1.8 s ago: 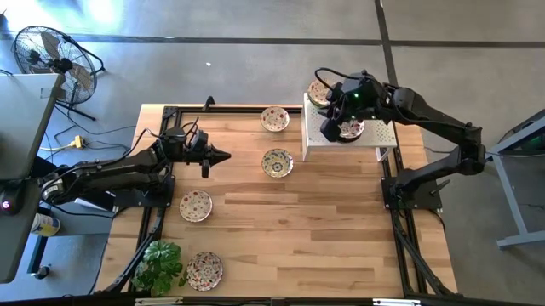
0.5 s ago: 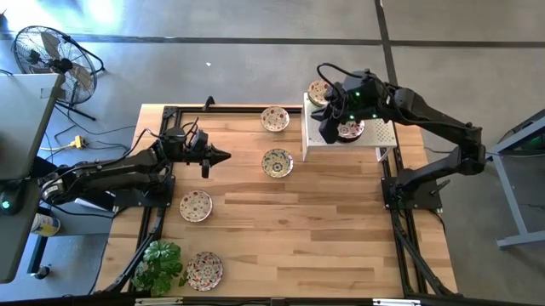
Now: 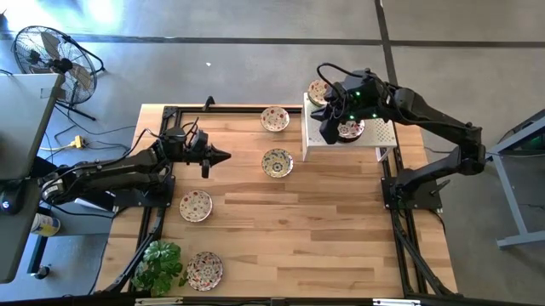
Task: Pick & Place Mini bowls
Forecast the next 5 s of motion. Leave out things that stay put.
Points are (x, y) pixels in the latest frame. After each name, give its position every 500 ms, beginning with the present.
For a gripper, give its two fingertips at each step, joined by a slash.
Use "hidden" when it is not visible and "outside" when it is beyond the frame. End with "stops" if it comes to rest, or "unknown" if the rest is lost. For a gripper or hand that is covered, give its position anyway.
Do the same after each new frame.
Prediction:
white mini bowl with red floral pattern: (275, 119) (275, 119) (275, 119) (275, 119) (275, 119) (274, 119) (272, 118) (269, 119) (257, 156) (258, 180) (268, 189)
robot's left gripper: (231, 156)/(231, 156) (232, 152)/(232, 152) (236, 137)/(236, 137) (254, 125)/(257, 126) (258, 115)/(264, 115) (258, 116)/(264, 117) (261, 124)/(265, 124) (261, 118)/(262, 118) (252, 148)/(252, 149) (252, 173)/(252, 173) (264, 184)/(264, 184)
robot's right gripper: (311, 116)/(311, 115) (310, 115)/(311, 114) (311, 113)/(311, 112) (310, 113)/(311, 112) (310, 113)/(311, 112) (311, 113)/(311, 112) (310, 113)/(311, 112) (310, 113)/(311, 112) (307, 120)/(307, 120) (303, 140)/(303, 140) (305, 161)/(305, 161)

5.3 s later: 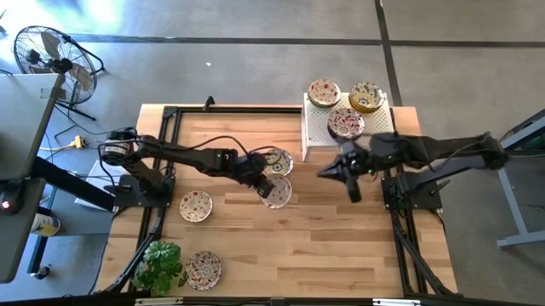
robot's left gripper: (269, 183)/(269, 184) (268, 183)/(269, 183) (266, 192)/(267, 193) (265, 196)/(265, 197) (261, 195)/(268, 197) (263, 170)/(267, 174) (262, 174)/(262, 174) (245, 172)/(245, 172) (240, 174)/(240, 174) (232, 173)/(232, 173) (231, 177)/(231, 177)
robot's right gripper: (316, 177)/(316, 177) (331, 178)/(331, 178) (330, 176)/(330, 176) (330, 175)/(330, 175) (330, 175)/(330, 175) (330, 177)/(330, 177) (316, 181)/(316, 181) (307, 180)/(307, 180) (299, 182)/(300, 179) (287, 213)/(285, 202) (285, 219)/(282, 210)

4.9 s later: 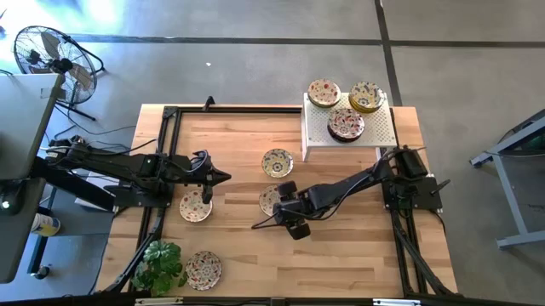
white mini bowl with red floral pattern: (275, 201) (277, 202) (295, 160) (313, 117) (324, 92) (324, 92) (324, 92) (324, 92) (324, 92) hidden (324, 92)
robot's left gripper: (231, 177)/(231, 177) (230, 180)/(230, 180) (229, 176)/(229, 176) (226, 172)/(226, 172) (224, 165)/(224, 165) (223, 161)/(223, 161) (223, 161)/(223, 161) (224, 162)/(224, 162) (224, 163)/(224, 163) (216, 168)/(216, 168) (197, 185)/(198, 187)
robot's right gripper: (284, 217)/(282, 208) (281, 216)/(281, 213) (270, 213)/(270, 212) (288, 146)/(289, 145) (314, 95)/(314, 94) (316, 103)/(316, 102) (316, 104)/(317, 100) (316, 104)/(319, 98) (313, 95)/(314, 95) (276, 119)/(276, 119) (281, 138)/(281, 138)

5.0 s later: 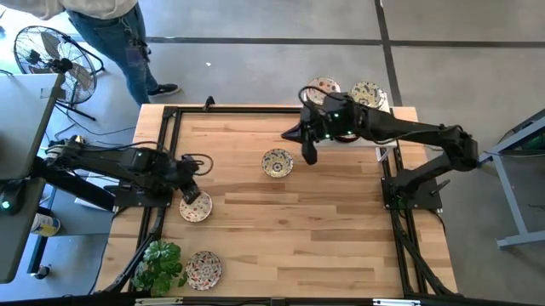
white mini bowl with red floral pattern: (196, 206) (196, 206) (203, 206) (218, 204) (250, 204) (282, 201) stops
robot's left gripper: (197, 185)/(198, 187) (200, 188)/(203, 195) (202, 192)/(204, 197) (214, 194)/(214, 194) (246, 195)/(247, 195) (273, 194)/(273, 194) (272, 192)/(273, 193) (269, 193)/(274, 196) (265, 179)/(265, 180) (254, 184)/(254, 184) (236, 177)/(236, 177)
robot's right gripper: (281, 138)/(281, 138) (289, 135)/(289, 135) (289, 138)/(289, 138) (291, 142)/(291, 142) (296, 172)/(296, 172) (300, 190)/(300, 190) (302, 197)/(302, 197) (302, 192)/(302, 192) (302, 188)/(302, 188) (304, 188)/(304, 187) (296, 214)/(297, 203)

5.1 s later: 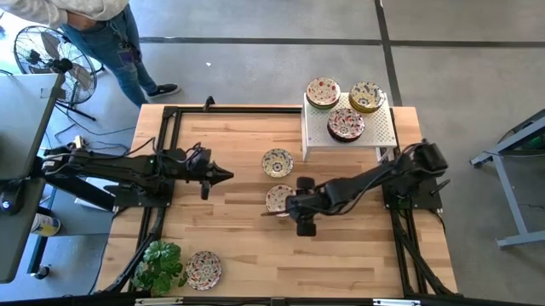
white mini bowl with red floral pattern: (282, 201) (282, 201) (281, 199) hidden (324, 90) stops
robot's left gripper: (234, 176)/(234, 176) (231, 181)/(231, 181) (229, 179)/(229, 179) (228, 173)/(228, 173) (228, 169)/(228, 169) (227, 166)/(227, 166) (227, 167)/(227, 167) (227, 168)/(227, 168) (227, 166)/(227, 166) (227, 167)/(227, 167) (228, 172)/(228, 172)
robot's right gripper: (294, 215)/(294, 204) (287, 221)/(284, 212) (282, 218)/(282, 217) (277, 165)/(277, 164) (312, 100)/(312, 99) (315, 96)/(315, 95) (316, 101)/(317, 96) (313, 101)/(317, 92) (299, 113)/(299, 113) (269, 160)/(272, 155) (274, 171)/(288, 171)

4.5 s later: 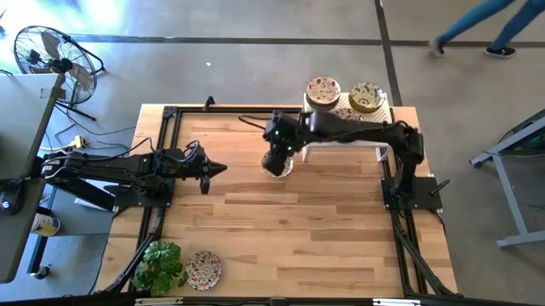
yellow and blue patterned mini bowl: (277, 163) (277, 163) (277, 163) (277, 163) (278, 164) (303, 139) (355, 88) (365, 91) stops
robot's left gripper: (227, 167)/(227, 167) (228, 172)/(228, 172) (227, 178)/(227, 178) (227, 178)/(227, 178) (227, 177)/(227, 177) (227, 175)/(227, 175) stops
robot's right gripper: (269, 160)/(272, 155) (274, 171)/(288, 171) (285, 165)/(295, 167) (286, 169)/(290, 170) (285, 173)/(285, 173) (307, 139)/(307, 139) (367, 97)/(368, 97) (381, 100)/(382, 101) (376, 101)/(377, 102) stops

